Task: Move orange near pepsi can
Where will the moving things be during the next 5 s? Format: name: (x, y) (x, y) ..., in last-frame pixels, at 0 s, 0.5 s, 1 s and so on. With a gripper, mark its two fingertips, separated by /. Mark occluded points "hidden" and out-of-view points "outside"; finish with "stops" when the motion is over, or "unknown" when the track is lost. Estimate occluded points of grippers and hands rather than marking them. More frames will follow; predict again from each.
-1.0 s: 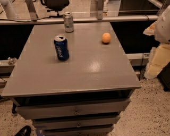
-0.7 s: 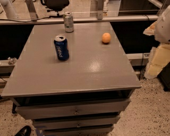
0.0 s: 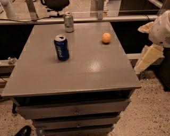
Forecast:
orange fruit: (106, 38) (106, 38) (106, 38) (106, 38) (106, 38) (106, 38) (107, 37) (108, 35) (108, 35) (107, 32) (105, 33)
robot gripper: (136, 70)/(138, 29) (125, 60)/(131, 25) (113, 50)/(124, 22) (106, 46)/(119, 21) (103, 44)/(116, 23) (101, 43)/(112, 26) (103, 41)/(109, 31) (104, 40)/(108, 34) (104, 39)/(107, 33) (103, 36)/(106, 30) (101, 38)/(105, 32)

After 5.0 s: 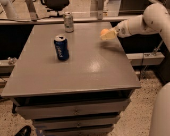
orange fruit: (105, 33) (95, 39) (85, 42) (79, 44) (78, 47) (77, 50) (76, 51) (76, 51) stops
robot gripper: (101, 38)/(105, 32) (91, 44)/(95, 37) (81, 47)/(85, 39) (76, 50)/(80, 41) (75, 53)/(78, 43) (74, 56)/(77, 46) (73, 58)/(77, 46) (73, 60)/(77, 45) (73, 62)/(77, 44) (80, 57)/(86, 37) (88, 53)/(95, 31)

